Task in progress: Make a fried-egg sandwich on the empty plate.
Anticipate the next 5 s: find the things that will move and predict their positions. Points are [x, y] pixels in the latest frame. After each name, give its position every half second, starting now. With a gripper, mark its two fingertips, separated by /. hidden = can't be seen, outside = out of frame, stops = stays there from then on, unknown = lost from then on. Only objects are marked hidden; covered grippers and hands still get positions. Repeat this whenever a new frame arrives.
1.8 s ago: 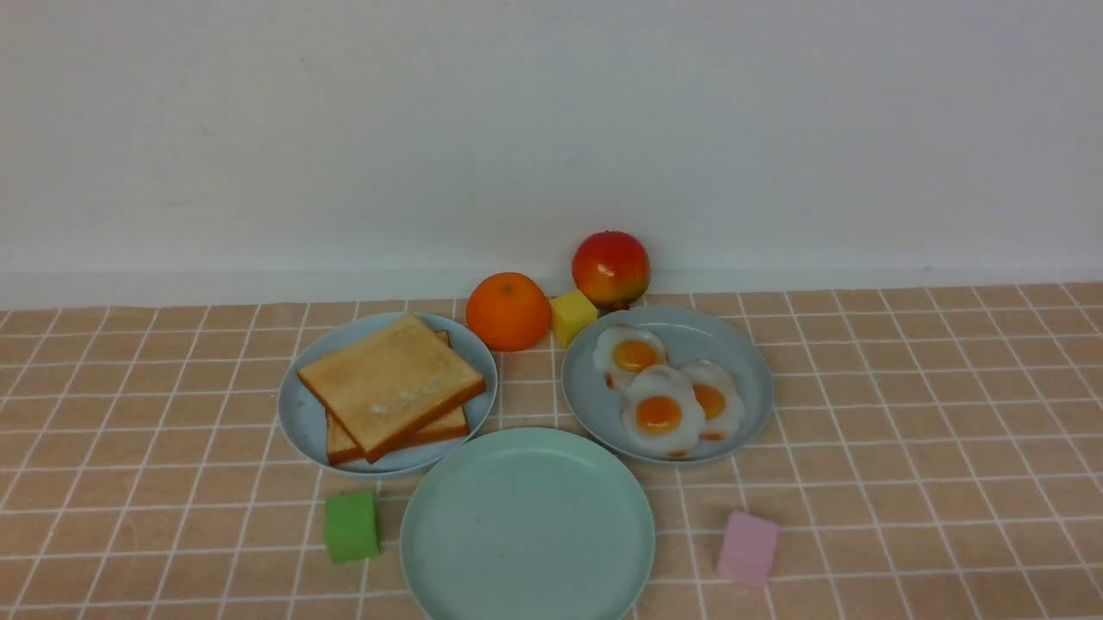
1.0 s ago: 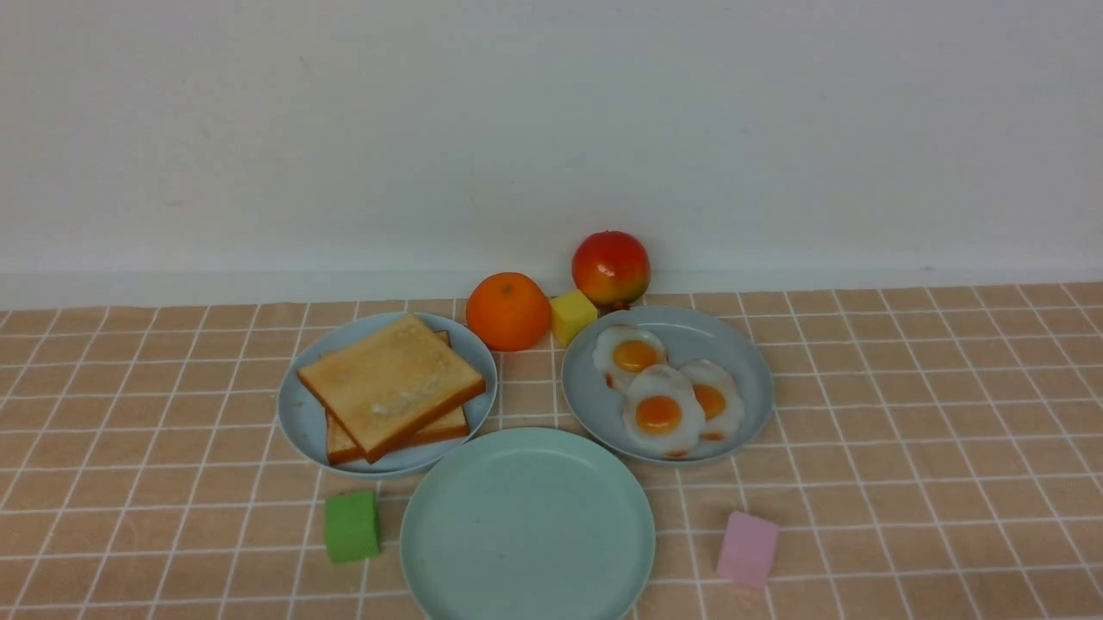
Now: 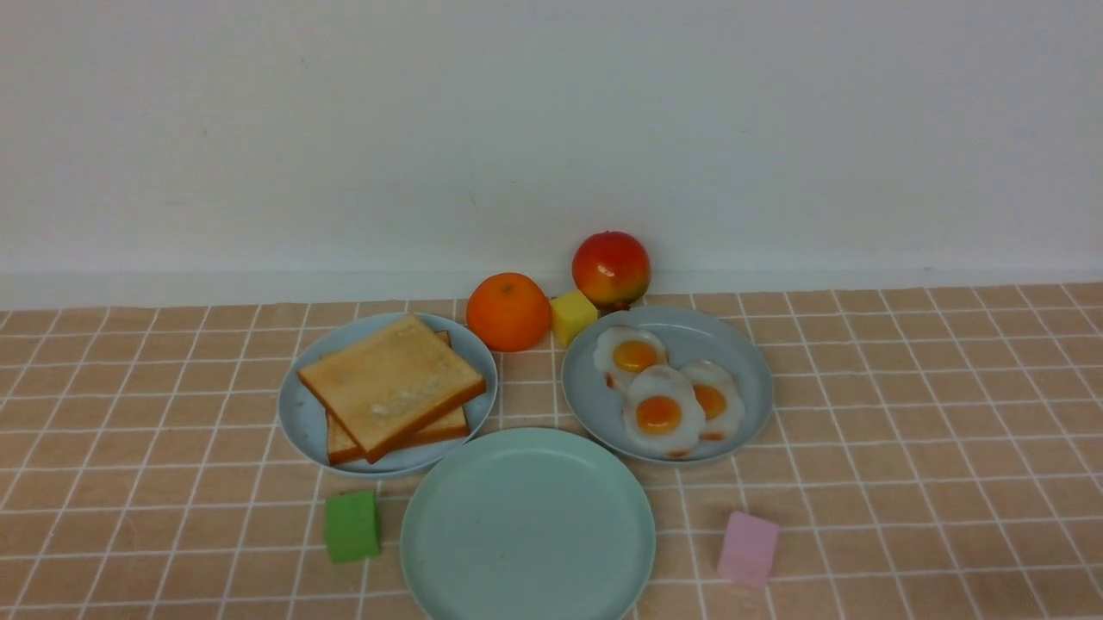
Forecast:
toast slice: [391, 386] [391, 386] [391, 386] [391, 386] [392, 385] [399, 381] [401, 379] [400, 379] [415, 370] [405, 381] [488, 418]
toast slice: [393, 398] [393, 398] [393, 398] [393, 398] [393, 398] [397, 394] [400, 391] [400, 391] [412, 382] [403, 391] [403, 391]
robot's left gripper: outside outside outside [86, 424]/[122, 393] [284, 432]/[311, 407] [358, 426]/[381, 407] [345, 419]/[370, 401] [323, 411]/[347, 390] [351, 414]/[372, 396] [351, 400]/[351, 400] [387, 366]/[387, 366]
robot's right gripper: outside outside outside [1042, 390]/[1083, 398] [900, 498]/[934, 496] [896, 496]/[929, 493] [894, 496]/[927, 493] [893, 494]/[927, 492] [894, 498]/[927, 495] [896, 512]/[930, 509] [896, 507]/[929, 504]

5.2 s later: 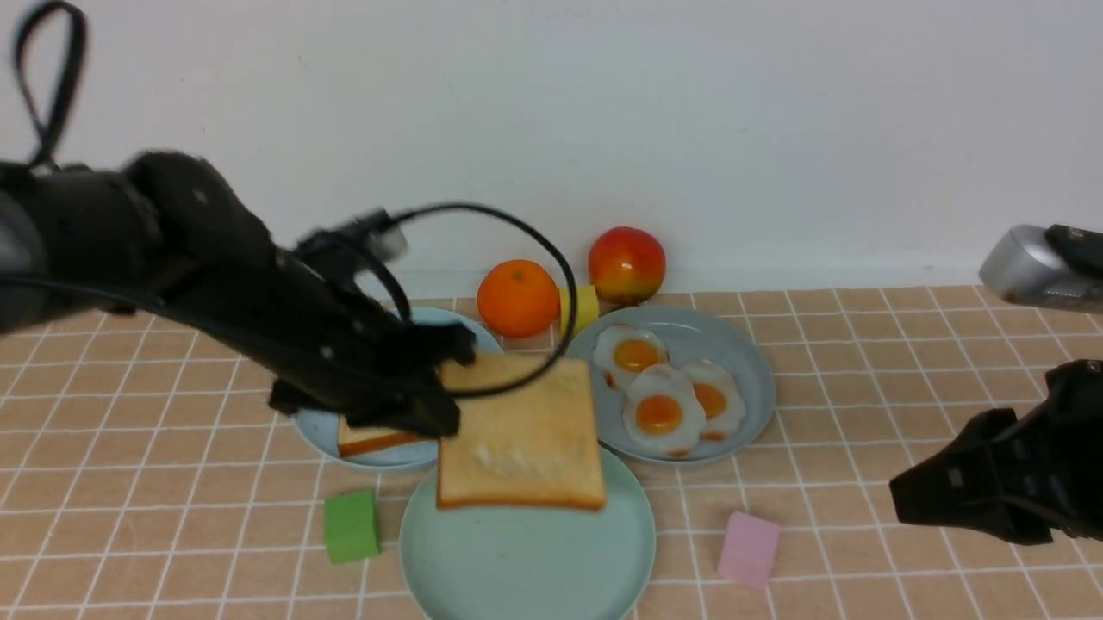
toast slice: [521, 432] [521, 506] [519, 527] stops
fried egg: [662, 412] [662, 412] [662, 412] [662, 412] [662, 412] [662, 412] [664, 409] [674, 396] [574, 370] [479, 489] [508, 498]
robot's left gripper: [450, 426]/[450, 426] [451, 498]/[456, 496] [431, 496]/[470, 487] [389, 318]/[432, 319] [412, 451]/[412, 451] [395, 460]/[395, 460] [395, 461]/[395, 461] [386, 459]/[386, 459] [199, 437]/[199, 437] [164, 465]/[166, 465] [167, 445]/[171, 445]
robot's right gripper: [895, 502]/[928, 499] [890, 467]/[924, 465] [886, 430]/[920, 430] [844, 378]/[887, 378] [717, 337]/[752, 333] [670, 376]/[701, 372] [656, 385]/[681, 383] [681, 358]/[689, 358] [588, 322]/[596, 324] [487, 433]/[496, 433] [520, 428]/[557, 416]

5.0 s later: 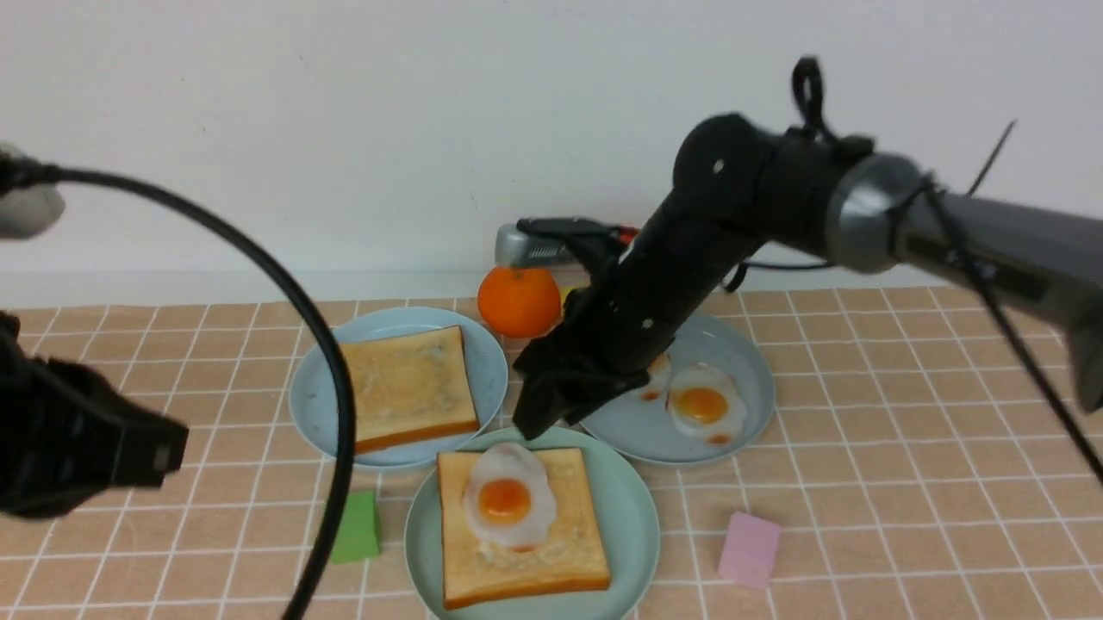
toast slice: [403, 391] [403, 391] [403, 391] [404, 391] [415, 372] [461, 318] [490, 438] [502, 486] stops
robot's left gripper: [167, 445]/[171, 445] [257, 380]/[272, 374] [301, 366]/[350, 352] [330, 418]/[374, 402] [344, 401]/[346, 401] [424, 375]/[426, 374] [441, 518]/[443, 517] [422, 525]/[454, 513] [384, 440]/[433, 426] outside outside
robot's right gripper: [520, 428]/[557, 416] [643, 344]/[677, 327] [740, 404]/[757, 388] [814, 433]/[814, 433] [817, 450]/[817, 450] [816, 452]/[817, 451] [815, 452]/[817, 451] [815, 466]/[818, 463] [909, 442]/[915, 437] outside outside

